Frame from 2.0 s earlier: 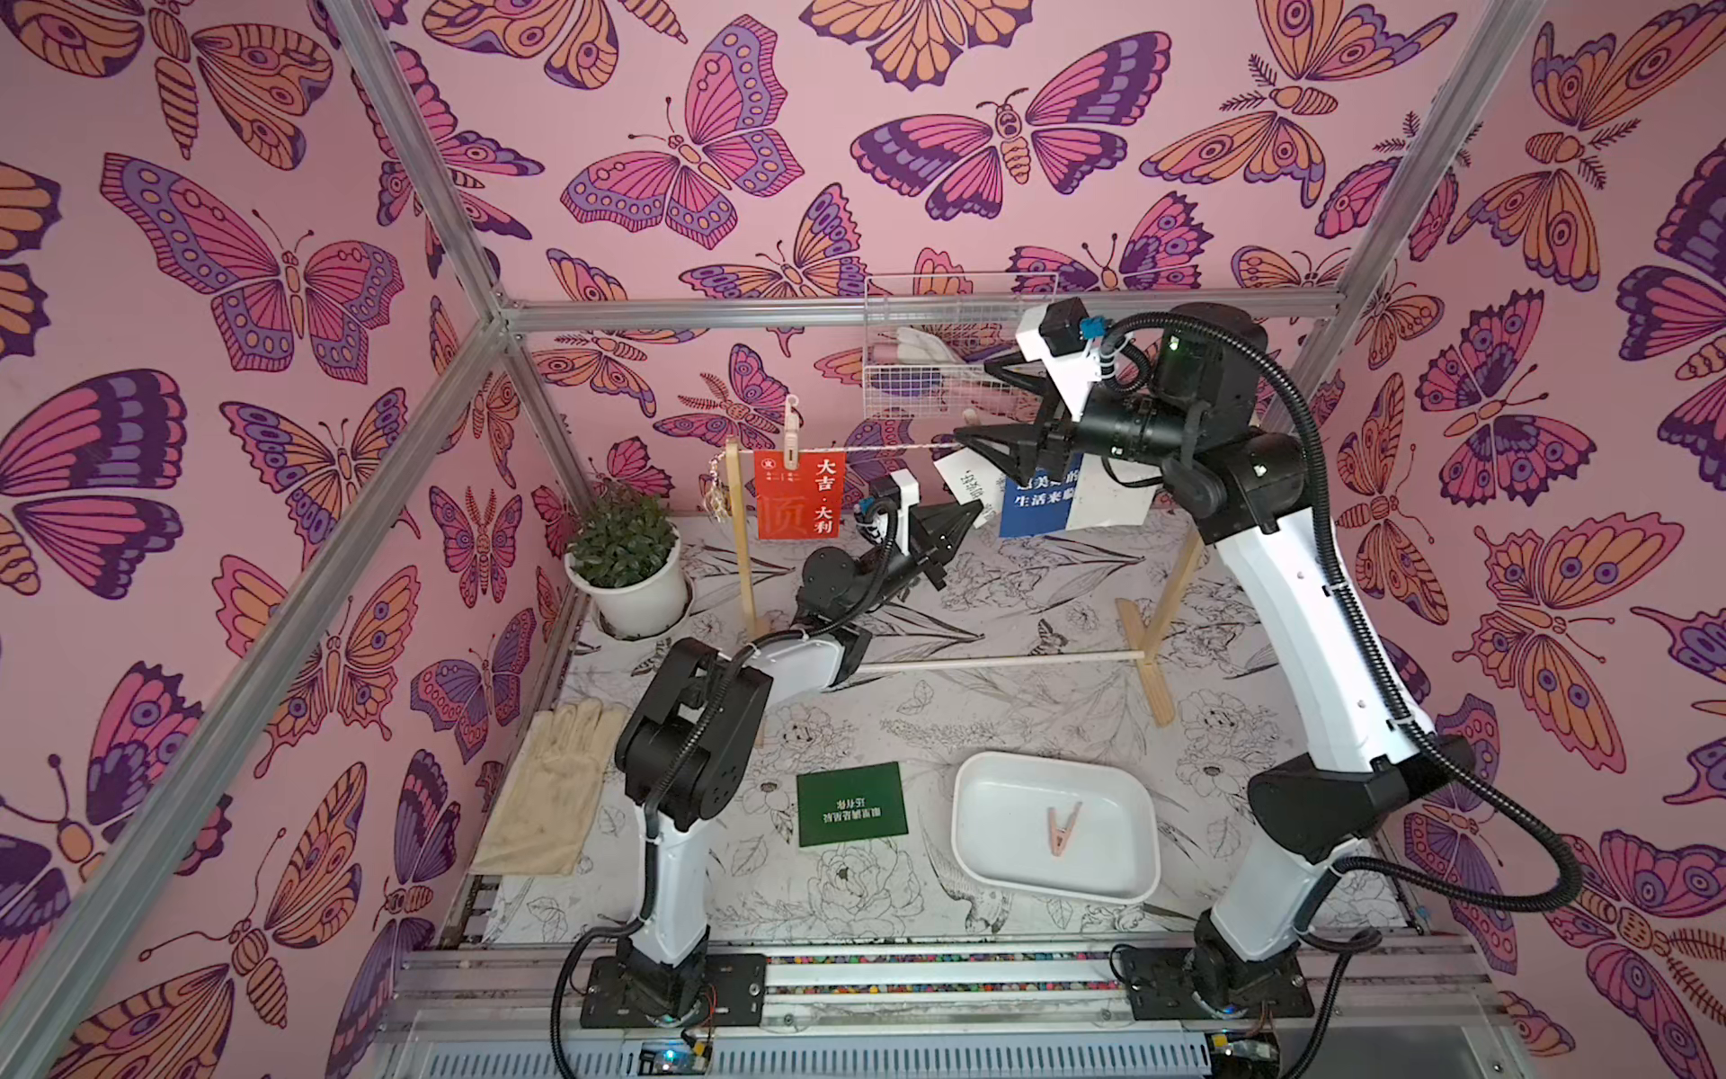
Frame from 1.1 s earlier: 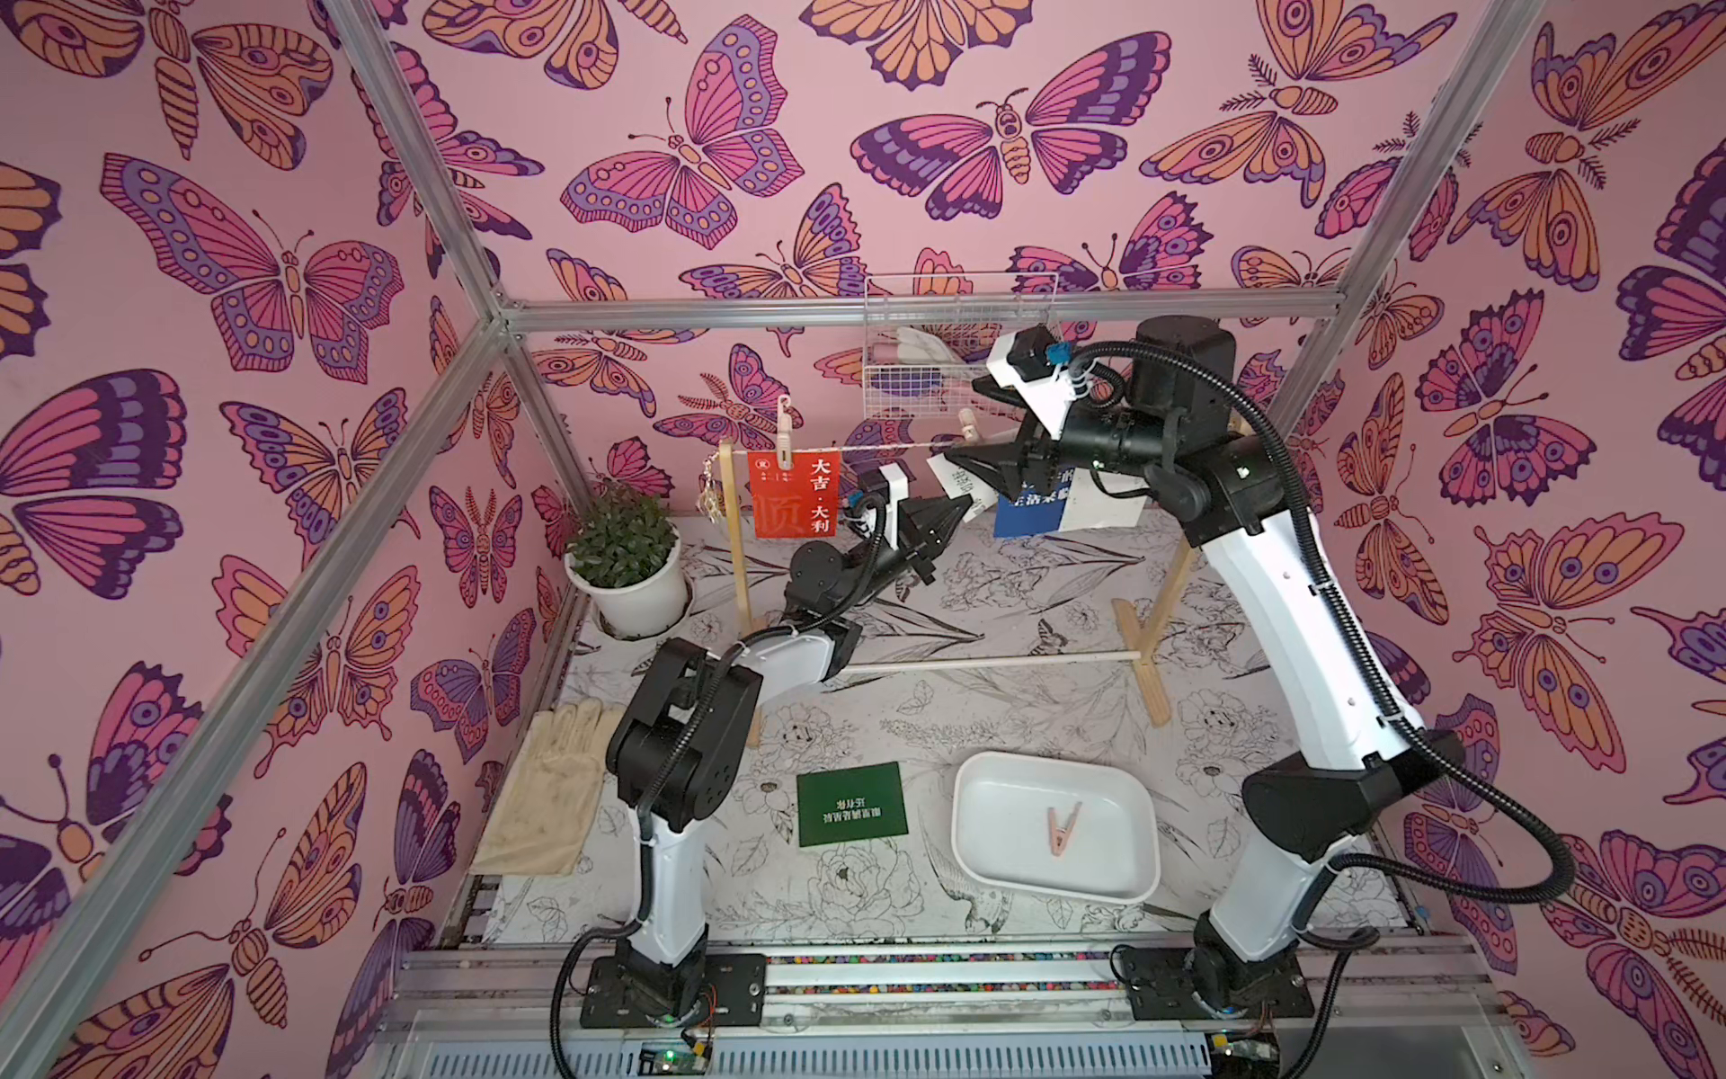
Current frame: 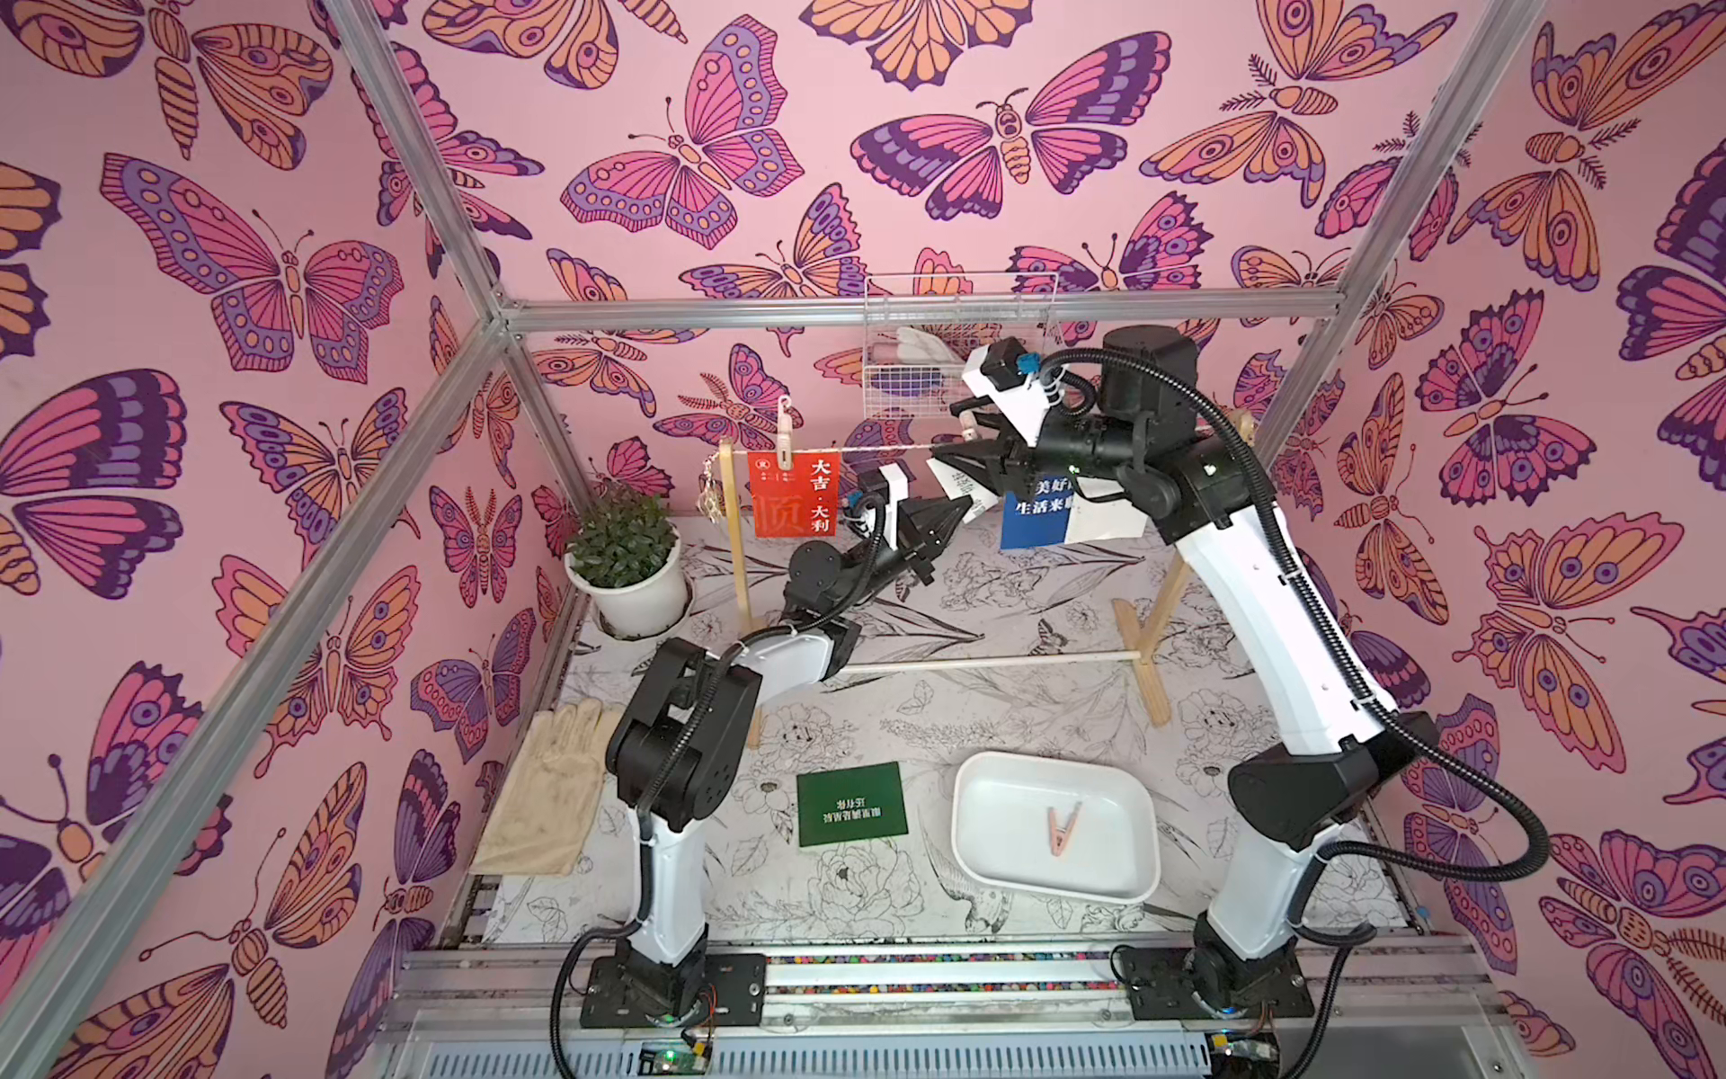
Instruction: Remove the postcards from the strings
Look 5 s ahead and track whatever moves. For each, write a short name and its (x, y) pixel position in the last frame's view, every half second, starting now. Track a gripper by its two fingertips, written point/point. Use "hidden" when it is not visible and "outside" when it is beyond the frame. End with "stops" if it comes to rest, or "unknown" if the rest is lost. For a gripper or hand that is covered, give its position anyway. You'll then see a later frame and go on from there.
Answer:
white postcard with text: (968, 483) (968, 483) (967, 487) (955, 508) (925, 568) (890, 670) (868, 750) (868, 797) stops
pale pink clothespin: (968, 426) (965, 426) (963, 422) (966, 412) (976, 483) hidden hidden (1041, 834) stops
robot's left gripper: (971, 497)/(973, 498) (971, 496)/(973, 498) (968, 509)/(969, 511) (955, 546)/(956, 548) (918, 606)/(920, 607) (864, 701)/(865, 701) (856, 788)/(857, 787) (827, 822)/(861, 804) (831, 701)/(882, 720) (951, 582)/(989, 630) (1001, 526)/(1028, 562)
robot's right gripper: (934, 451)/(951, 412) (940, 439)/(949, 417) (943, 421)/(951, 405) (946, 403)/(955, 387) (958, 497)/(969, 479) (1016, 708)/(1030, 696) (1038, 781)/(1054, 773) (1020, 810)/(1059, 793) (1013, 700)/(1057, 668) (1043, 466)/(1090, 427) (1047, 412)/(1077, 379)

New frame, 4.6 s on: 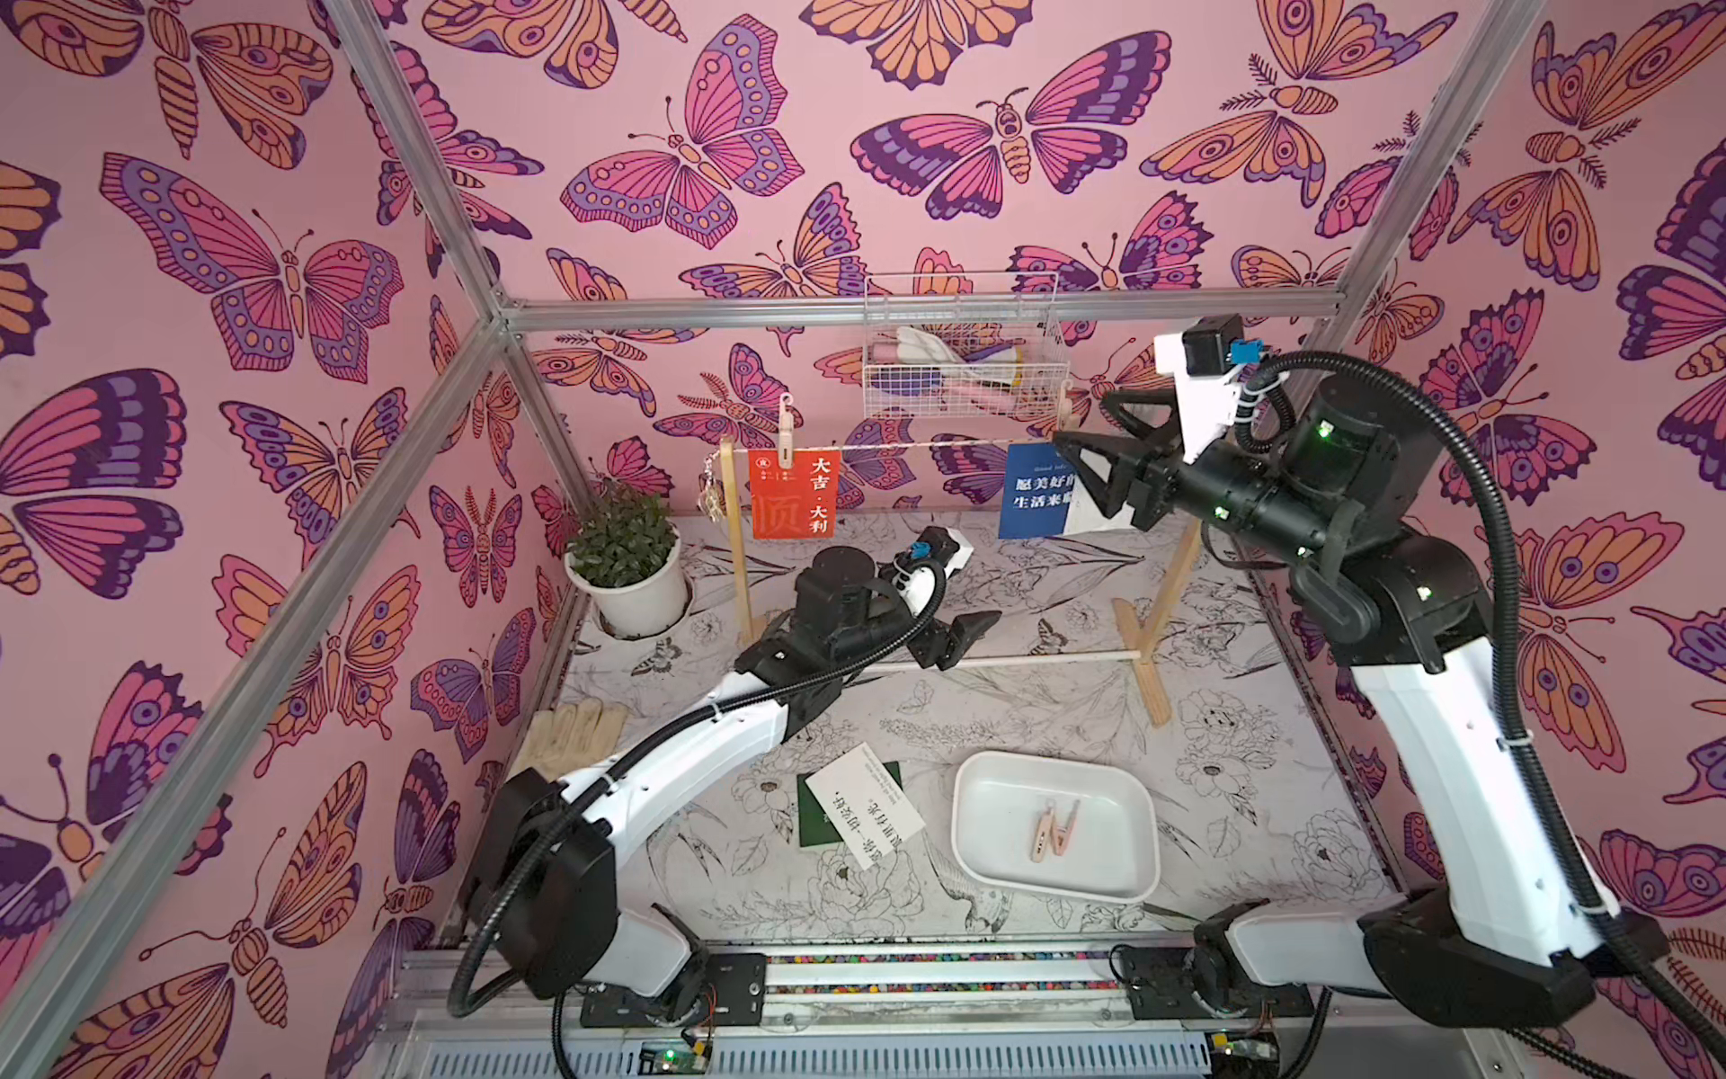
blue postcard: (1038, 488) (1037, 483) (1036, 479) (1036, 476) (1036, 484) (1037, 489) (1034, 487) (1023, 480) (1011, 478) (1002, 475) (998, 474)
robot's left gripper: (963, 569)/(1000, 615) (1007, 521)/(1033, 555) (1014, 495)/(1044, 539) (1004, 483)/(1039, 529) (993, 484)/(1030, 530) (1019, 485)/(1035, 510) (1023, 484)/(1030, 496) (1018, 481)/(1023, 488) (1009, 476)/(1012, 480) (996, 466)/(999, 469) (994, 463)/(996, 466)
robot's right gripper: (1058, 435)/(1104, 401) (1043, 411)/(1071, 378) (1045, 418)/(1079, 381) (1052, 417)/(1087, 378) (1051, 419)/(1087, 378) (1054, 418)/(1090, 377) (1046, 415)/(1082, 377) (1032, 426)/(1069, 385) (1022, 433)/(1054, 397) (1023, 441)/(1045, 411) (1023, 443)/(1046, 411)

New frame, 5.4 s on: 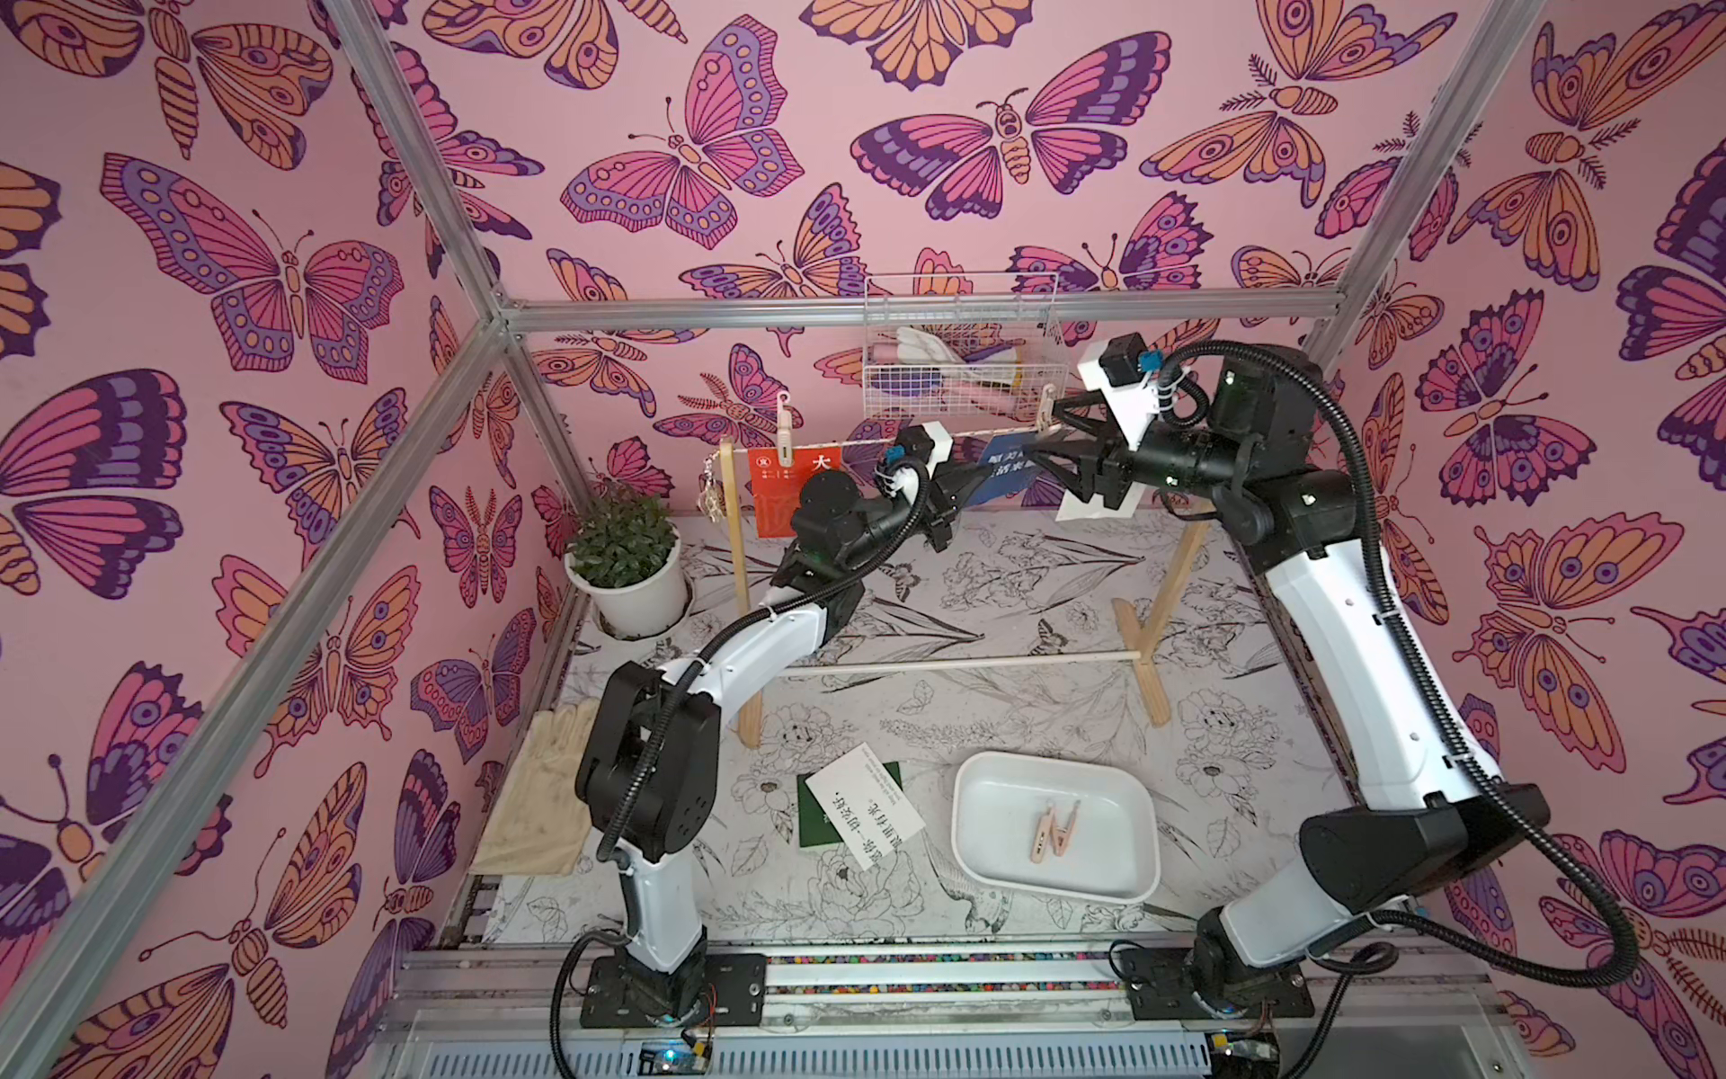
robot's right gripper: (1026, 447)/(1049, 410) (1023, 450)/(1046, 404) (1018, 447)/(1034, 407) (1022, 433)/(1033, 405) (1023, 422)/(1031, 404) (1023, 423)/(1032, 402) (1026, 436)/(1039, 400) (1021, 441)/(1035, 404) (1009, 435)/(1021, 396) (1000, 435)/(1008, 405) (1003, 422)/(1007, 407)

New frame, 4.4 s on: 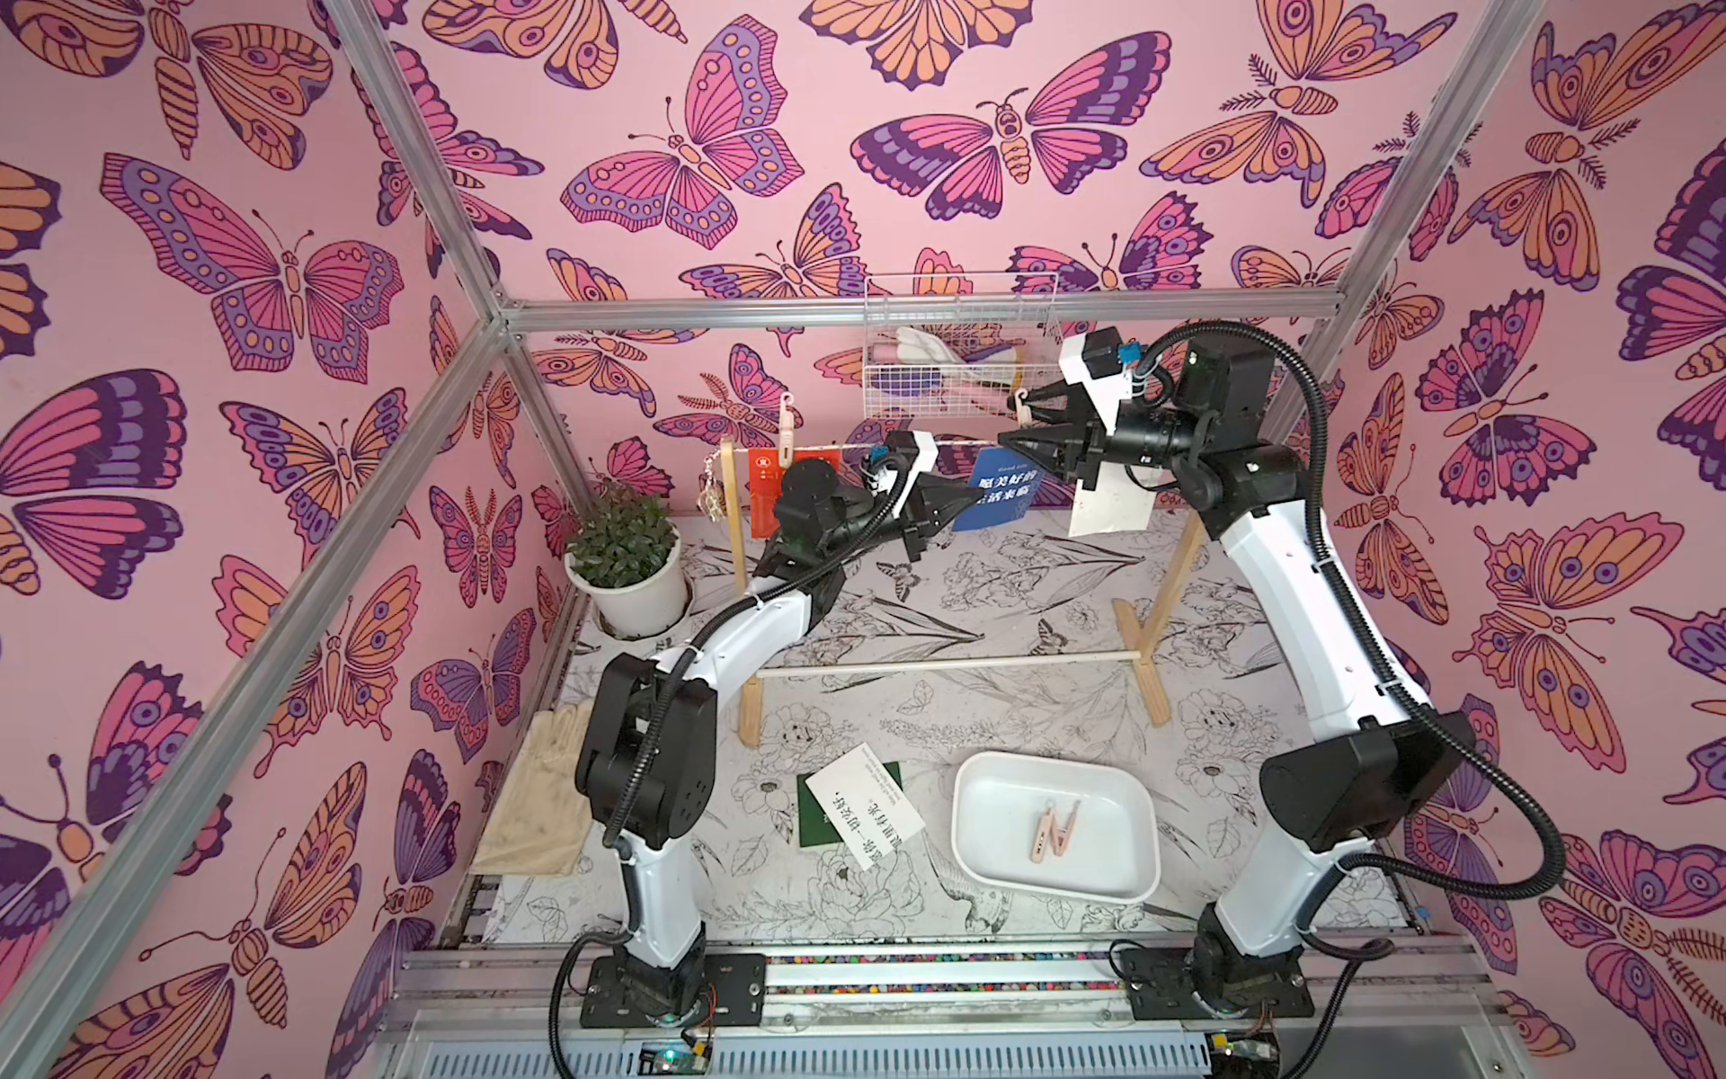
blue postcard: (998, 486) (995, 486) (992, 486) (990, 486) (992, 482) (990, 480) (988, 486) (991, 512) (978, 532) (924, 612) (868, 737)
tan clothespin: (1022, 415) (1021, 415) (1020, 414) (1019, 413) (1026, 413) (1032, 413) (1033, 413) (1037, 402) (1053, 437) (1049, 576) (1047, 727)
robot's left gripper: (985, 490)/(986, 491) (985, 487)/(986, 489) (986, 488)/(986, 490) (985, 491)/(986, 493) (973, 483)/(974, 486) (971, 479)/(973, 483) (971, 484)/(973, 487) (974, 513)/(975, 516) (969, 536)/(971, 539) (910, 614)/(913, 616) (848, 744)/(850, 743)
robot's right gripper: (1000, 436)/(1009, 403) (1002, 425)/(1007, 407) (1002, 417)/(1005, 406) (999, 416)/(1002, 405) (995, 434)/(1000, 412) (1001, 435)/(1007, 412) (1005, 428)/(1009, 411) (1014, 413)/(1019, 396) (1021, 420)/(1029, 401) (1016, 571)/(1027, 553) (1047, 744)/(1060, 736)

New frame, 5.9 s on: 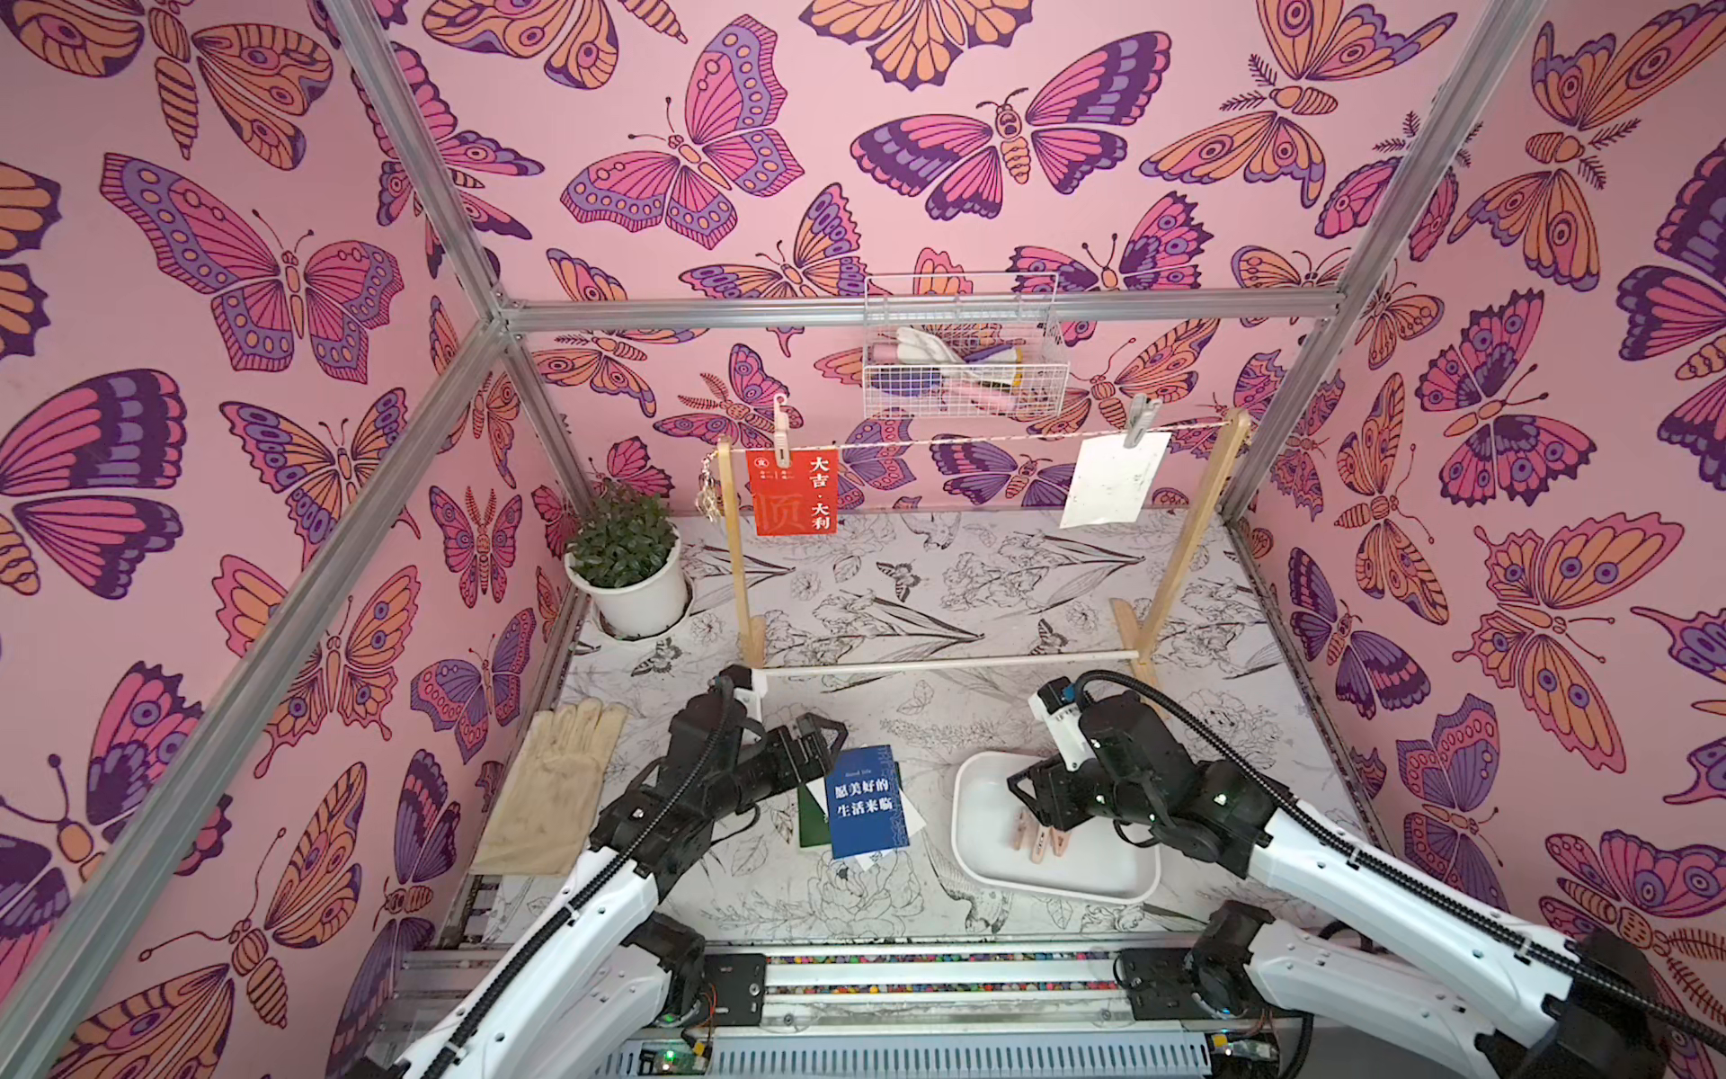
robot's left gripper: (790, 751)/(843, 728) (880, 591)/(930, 634) (998, 540)/(1032, 591) (1060, 506)/(1084, 549) (1078, 497)/(1094, 526) (1089, 485)/(1099, 502) (1095, 485)/(1098, 490) stops
robot's right gripper: (1011, 783)/(1042, 770) (1041, 645)/(1083, 616) (1102, 443)/(1143, 431) (1148, 421)/(1187, 404) (1116, 432)/(1143, 410) (1124, 409)/(1152, 382) (1115, 414)/(1143, 382) (1117, 414)/(1146, 384) (1111, 407)/(1135, 375) stops

